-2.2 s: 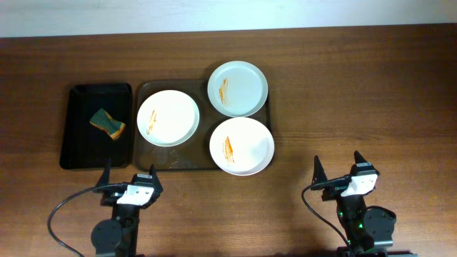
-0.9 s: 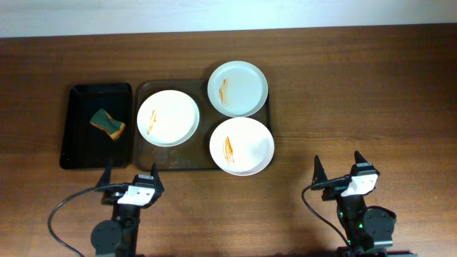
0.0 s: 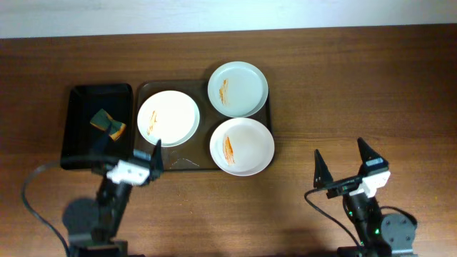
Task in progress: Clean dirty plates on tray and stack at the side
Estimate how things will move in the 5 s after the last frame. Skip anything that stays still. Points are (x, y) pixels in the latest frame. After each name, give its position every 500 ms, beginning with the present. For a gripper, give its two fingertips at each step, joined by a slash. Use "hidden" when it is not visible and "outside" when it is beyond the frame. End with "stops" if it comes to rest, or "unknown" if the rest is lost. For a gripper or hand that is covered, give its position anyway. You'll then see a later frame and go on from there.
cream white plate: (168, 118) (168, 118) (168, 118) (168, 118) (168, 118) (168, 118) (174, 117) (179, 117) (179, 117) (178, 119) (175, 124)
green and yellow sponge: (108, 124) hidden (108, 124) (108, 124) (108, 124) (108, 124) (108, 124) (109, 124) (111, 125) (122, 116) (150, 104)
robot's left gripper: (113, 123)/(156, 139) (124, 80)/(160, 103) (149, 92)/(177, 110) (77, 113)/(114, 99) (72, 119)/(105, 104) (71, 117)/(104, 102) (71, 118)/(105, 103) (100, 132)/(117, 120) (112, 127)/(117, 122) (101, 113)/(101, 113) (160, 105)/(160, 105)
robot's right gripper: (317, 149)/(357, 138) (309, 114)/(346, 105) (275, 103)/(302, 101) (212, 100)/(243, 95) (196, 111)/(203, 111) (196, 112)/(203, 112) (198, 122)/(198, 122) (209, 116)/(210, 116) (209, 116)/(209, 116) (208, 116)/(208, 116) (203, 118)/(204, 118)

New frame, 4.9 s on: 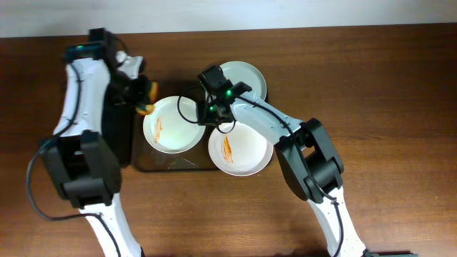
cream white plate: (174, 124) (180, 121) (177, 123) (174, 123) (171, 120) (169, 115) (168, 115) (167, 119) (167, 120) (166, 124) (176, 112)
green and yellow sponge: (146, 99) (162, 125) (167, 124) (165, 132) (162, 123) (155, 114) (170, 122) (167, 118) (155, 106) (144, 105) (118, 117)
robot's left gripper: (148, 103)/(148, 103) (164, 129)/(164, 129) (166, 122)/(166, 122) (160, 116)/(160, 116) (182, 136)/(182, 136) (145, 110)/(145, 110) (176, 134)/(176, 134) (176, 130)/(176, 130) (146, 129)/(146, 129) (159, 121)/(159, 121) (114, 119)/(114, 119)
robot's right gripper: (203, 119)/(203, 119) (207, 115)/(207, 115) (202, 118)/(203, 118) (201, 118)/(201, 118) (201, 118)/(201, 118) (197, 118)/(197, 118) (198, 117)/(198, 117) (196, 120)/(196, 120) (195, 121)/(195, 121) (196, 122)/(196, 122) (209, 103)/(209, 103)

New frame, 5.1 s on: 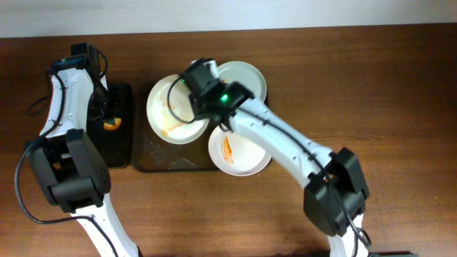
cream white plate: (179, 109) (184, 100) (203, 89) (290, 105) (311, 109) stops
pale pink plate: (241, 146) (241, 146) (241, 146) (241, 146) (241, 146) (241, 146) (238, 145) (224, 143) (204, 142) (183, 140) (178, 139)
green and yellow sponge: (112, 120) (112, 120) (112, 120) (114, 118) (115, 117) (115, 117) (115, 117) (126, 119) (144, 122) (162, 125) (166, 138)
robot's left gripper: (113, 119)/(113, 119) (113, 119)/(113, 119) (114, 120)/(114, 120) (116, 115)/(116, 115) (116, 115)/(116, 115) (116, 115)/(116, 115) (116, 115)/(116, 115) (116, 115)/(116, 115) (122, 112)/(122, 112) (166, 112)/(166, 112) (177, 165)/(177, 165)
robot's right gripper: (208, 99)/(208, 99) (203, 94)/(204, 94) (206, 93)/(206, 93) (338, 104)/(338, 104) (323, 118)/(343, 130) (272, 131)/(282, 132) (271, 144)/(271, 144) (217, 133)/(217, 133) (209, 134)/(215, 135) (209, 136)/(209, 136) (209, 136)/(209, 136)

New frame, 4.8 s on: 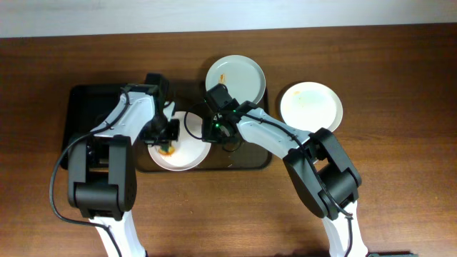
pale pink plate: (179, 141) (177, 136) (177, 141) (177, 139) (177, 139) (177, 138) (177, 136) (177, 138) (184, 135) (205, 111) (207, 101)
green and yellow sponge: (166, 145) (166, 127) (181, 144) (165, 153) (183, 147) (170, 129) (164, 127) (156, 138) (149, 122) (144, 104) (145, 108)
robot's left gripper: (170, 148)/(170, 148) (166, 128)/(166, 128) (185, 148)/(185, 148) (164, 160)/(164, 160) (187, 154)/(187, 154) (174, 149)/(174, 149) (167, 130)/(167, 130) (171, 148)/(171, 148) (148, 105)/(148, 105) (144, 102)/(144, 102) (146, 108)/(146, 108)
robot's right gripper: (209, 136)/(209, 136) (208, 136)/(208, 136) (208, 137)/(208, 137) (208, 137)/(208, 137) (208, 137)/(208, 137) (208, 137)/(208, 137) (208, 136)/(208, 136) (207, 136)/(207, 136) (218, 133)/(218, 133) (236, 108)/(236, 108) (232, 97)/(232, 97)

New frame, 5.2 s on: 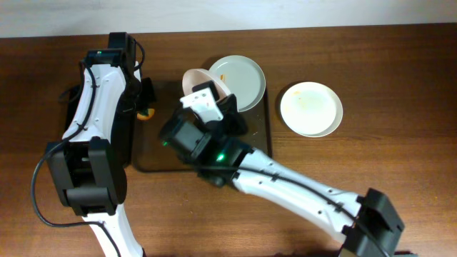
pale pink plate: (208, 97) (316, 79) (313, 90) (311, 101) (310, 107) stops
pale blue plate: (236, 84) (236, 84) (236, 84) (236, 84) (225, 97) (210, 117) (206, 122) (202, 117) (199, 114) stops
green and yellow sponge: (146, 110) (146, 109) (146, 109) (146, 109) (146, 109) (146, 107) (146, 107) (146, 106) (159, 107) (186, 109) (196, 115)
robot's left gripper: (146, 108)/(146, 108) (146, 106)/(146, 106) (146, 106)/(146, 106) (146, 106)/(146, 106) (146, 106)/(146, 106) (146, 106)/(146, 106) (146, 103)/(146, 103) (146, 103)/(146, 103) (160, 98)/(160, 98) (194, 120)/(194, 120) (188, 100)/(188, 100)
robot's right gripper: (233, 97)/(233, 97) (348, 87)/(349, 87) (339, 112)/(339, 112) (269, 88)/(287, 93) (244, 113)/(251, 115) (215, 123)/(237, 120) (217, 110)/(230, 105) (226, 121)/(233, 123) (229, 117)/(229, 117) stops

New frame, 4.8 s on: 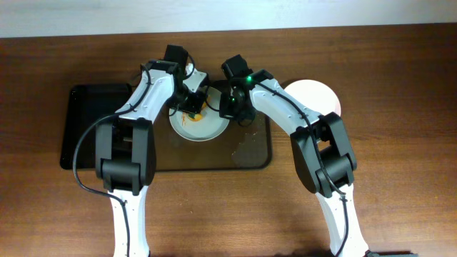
pale blue plate: (199, 114) (201, 115) (202, 117) (203, 119) (203, 117) (203, 117) (201, 117) (198, 121) (225, 94) (243, 80) (240, 82)
green and yellow sponge: (197, 110) (193, 123) (189, 126) (184, 121) (183, 117) (190, 120) (199, 105) (193, 93) (169, 84) stops
robot's left gripper: (199, 111)/(199, 111) (183, 126)/(183, 126) (210, 120)/(210, 120) (188, 124)/(188, 124) (207, 103)/(207, 103) (213, 132)/(213, 132) (187, 119)/(187, 119) (193, 93)/(193, 93) (172, 86)/(172, 86) (173, 90)/(173, 90) (173, 90)/(173, 90)
robot's right gripper: (229, 117)/(229, 117) (228, 116)/(228, 116) (231, 117)/(231, 117) (231, 118)/(231, 118) (231, 119)/(231, 119) (230, 118)/(231, 118) (230, 118)/(231, 118) (226, 123)/(226, 123) (257, 89)/(257, 89) (268, 81)/(268, 80) (265, 82)/(265, 82)

